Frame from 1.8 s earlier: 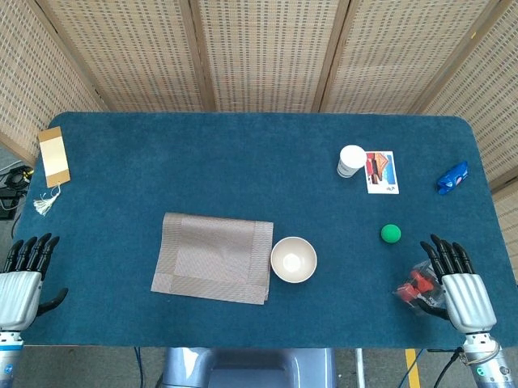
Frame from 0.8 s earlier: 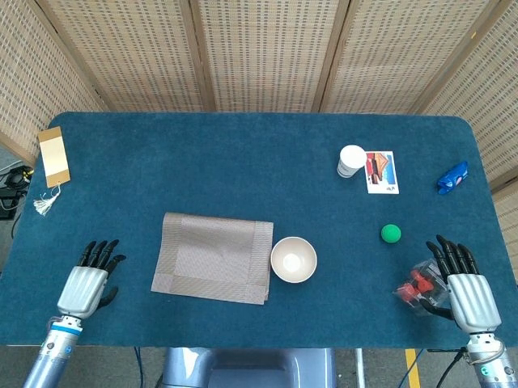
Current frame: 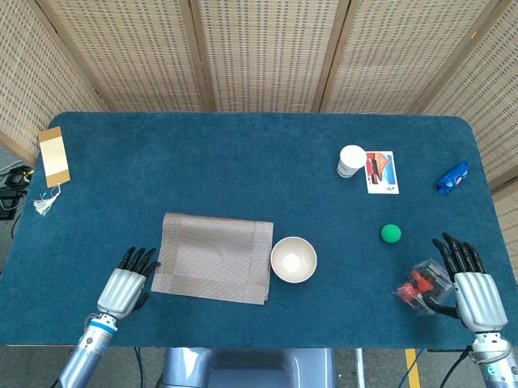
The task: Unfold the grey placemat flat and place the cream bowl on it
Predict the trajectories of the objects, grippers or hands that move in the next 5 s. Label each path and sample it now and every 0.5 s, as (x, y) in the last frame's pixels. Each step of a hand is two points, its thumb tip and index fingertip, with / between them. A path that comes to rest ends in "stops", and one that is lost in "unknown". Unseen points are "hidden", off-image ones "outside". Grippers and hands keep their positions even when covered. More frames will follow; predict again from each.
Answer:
grey placemat: (214, 258) (214, 258) (215, 256) (215, 255) (216, 255) (216, 255) (215, 255) (214, 251) (214, 240) (218, 230) (219, 229)
left robot hand: (147, 294)/(160, 264) (151, 290)/(160, 269) (155, 286)/(161, 273) (157, 285)/(159, 281) (158, 284)/(159, 281) (158, 280)/(159, 278) (158, 259)/(159, 257) (159, 213)/(160, 210) (158, 176)/(160, 168) (153, 169)/(154, 140) (135, 198)/(133, 143)
right robot hand: (423, 296)/(433, 240) (424, 295)/(434, 239) (423, 296)/(433, 239) (423, 297)/(433, 240) (423, 297)/(432, 240) (422, 297)/(432, 241) (425, 297)/(435, 239) (434, 290)/(446, 232) (439, 284)/(454, 228) (440, 284)/(453, 228) (436, 286)/(447, 230)

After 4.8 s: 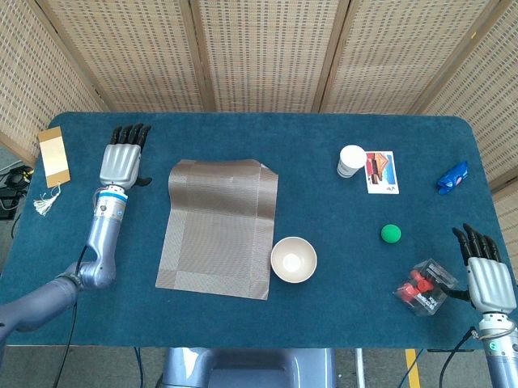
cream bowl: (294, 259) (294, 259) (294, 259) (294, 259) (294, 259) (294, 259) (293, 259) (297, 252) (319, 243) (354, 215) (368, 201)
left robot hand: (151, 179)/(150, 126) (112, 226)/(108, 169) (76, 279)/(68, 222) (65, 297)/(57, 240) (64, 295)/(55, 237) (63, 292)/(53, 235) (65, 289)/(55, 232) stops
right robot hand: (440, 285)/(452, 229) (431, 289)/(439, 233) (416, 296)/(420, 241) (377, 302)/(370, 260) (327, 301)/(316, 270) (311, 292)/(302, 267) (307, 281)/(304, 273) (312, 273)/(312, 266) (319, 270)/(317, 263) (351, 242)/(350, 234) (364, 226)/(363, 219)

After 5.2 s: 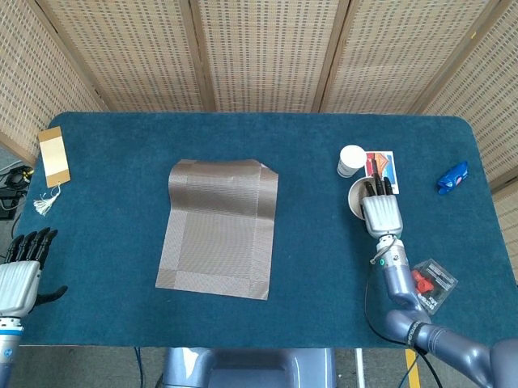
right robot hand: (364, 222)/(363, 216) (363, 231)/(359, 212) (342, 259)/(329, 226) (300, 291)/(275, 254) (276, 304)/(251, 272) (270, 305)/(246, 274) (267, 302)/(247, 270) (262, 295)/(247, 267) (264, 288)/(253, 271) (264, 288)/(257, 278) (263, 291)/(255, 282)

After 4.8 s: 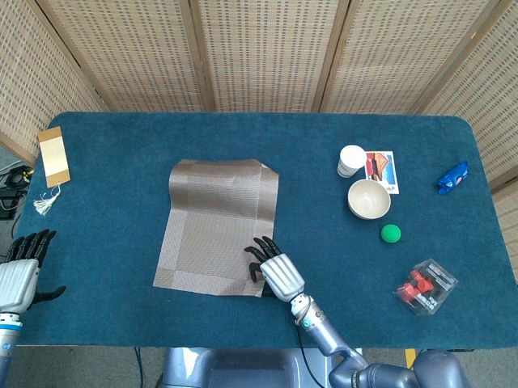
grey placemat: (219, 228) (219, 228) (233, 231) (253, 235) (273, 237) (293, 236) (302, 235) stops
left robot hand: (66, 286)/(56, 231) (65, 286)/(55, 231) (67, 288)/(57, 232) (70, 289)/(60, 233) (69, 289)/(60, 233) (69, 288)/(60, 232) (69, 288)/(60, 232) (80, 278)/(74, 222) (105, 252)/(107, 198) (141, 228)/(150, 177) (178, 220)/(193, 174)
right robot hand: (262, 290)/(255, 281) (266, 291)/(258, 282) (291, 285)/(284, 275) (323, 273)/(318, 260) (351, 259)/(347, 245) (374, 244)/(369, 230) (388, 238)/(386, 209) (403, 244)/(409, 192) (417, 256)/(433, 202) (424, 259)/(445, 204) (426, 258)/(450, 202)

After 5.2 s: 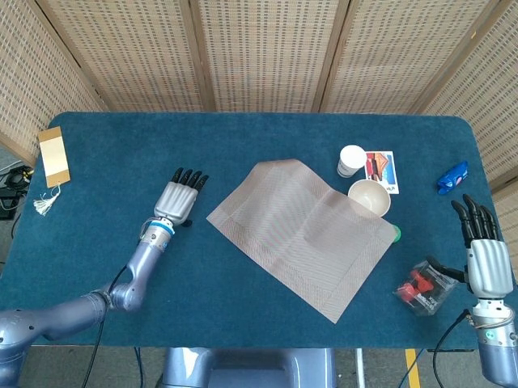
grey placemat: (303, 234) (303, 234) (303, 234) (305, 234) (306, 234) (304, 234) (301, 235) (294, 238) (282, 248) (271, 258) (262, 263)
left robot hand: (192, 221)/(208, 176) (202, 220)/(222, 179) (210, 219)/(229, 182) (217, 219)/(232, 190) (222, 219)/(236, 194) (224, 217)/(235, 200) (221, 218)/(228, 207) (212, 231)/(217, 226) (200, 263)/(204, 259) (193, 289)/(197, 285) (181, 304)/(200, 280)
right robot hand: (427, 258)/(452, 201) (427, 256)/(453, 200) (428, 255)/(453, 201) (426, 256)/(449, 203) (423, 257)/(444, 206) (422, 258)/(441, 209) (420, 259)/(439, 210) (416, 263)/(433, 212) (408, 271)/(420, 220) (401, 279)/(410, 228) (397, 283)/(405, 232)

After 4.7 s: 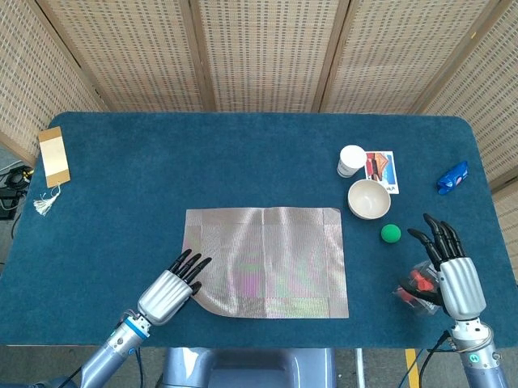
cream bowl: (369, 199) (369, 199) (369, 199) (369, 199) (369, 199) (369, 199) (369, 199) (368, 198) (364, 198) (362, 202) (356, 208)
left robot hand: (190, 297)/(194, 293) (176, 309)/(204, 272) (151, 308)/(172, 264) (121, 295)/(131, 246) (97, 279)/(98, 227) (92, 272)/(90, 220) stops
right robot hand: (399, 281)/(408, 230) (396, 284)/(402, 233) (391, 287)/(395, 237) (388, 277)/(390, 229) (381, 254)/(380, 209) (372, 231)/(369, 198) (368, 225)/(367, 204) (370, 221)/(365, 210) (369, 221)/(367, 216) (368, 223)/(368, 217) (364, 232)/(363, 221)

